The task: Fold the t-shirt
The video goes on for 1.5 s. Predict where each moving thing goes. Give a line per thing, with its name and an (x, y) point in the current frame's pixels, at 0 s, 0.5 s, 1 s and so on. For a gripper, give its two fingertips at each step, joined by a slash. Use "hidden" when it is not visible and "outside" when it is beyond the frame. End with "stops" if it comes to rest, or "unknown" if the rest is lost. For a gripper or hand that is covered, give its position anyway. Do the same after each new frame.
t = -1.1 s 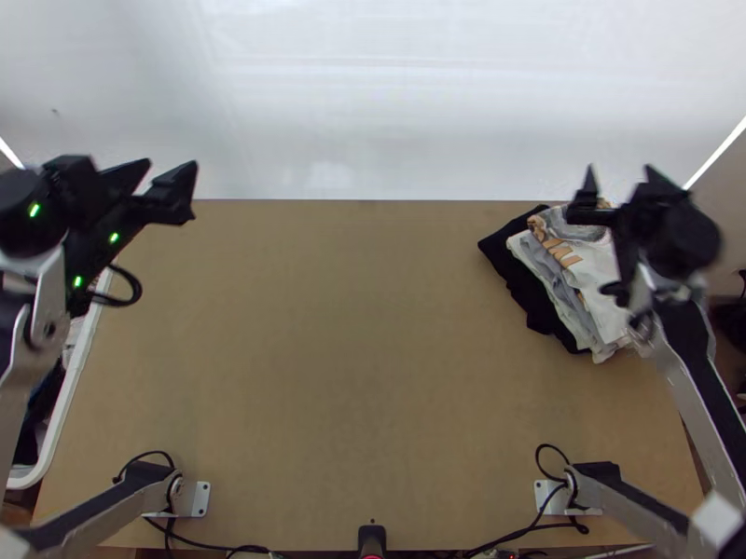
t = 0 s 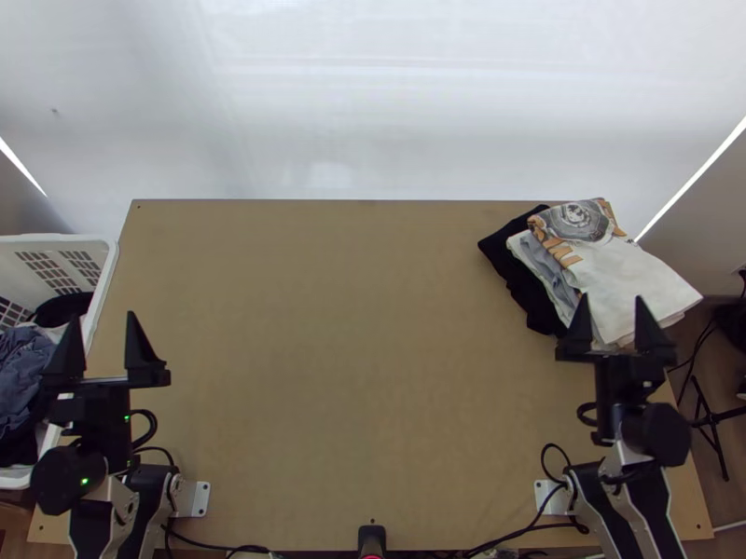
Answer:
robot's left gripper: (83, 311)/(140, 308) (135, 325)/(183, 325) (158, 336)/(202, 339) (160, 338)/(203, 340)
robot's right gripper: (579, 291)/(637, 294) (546, 328)/(597, 326) (541, 335)/(590, 332) (541, 335)/(590, 333)

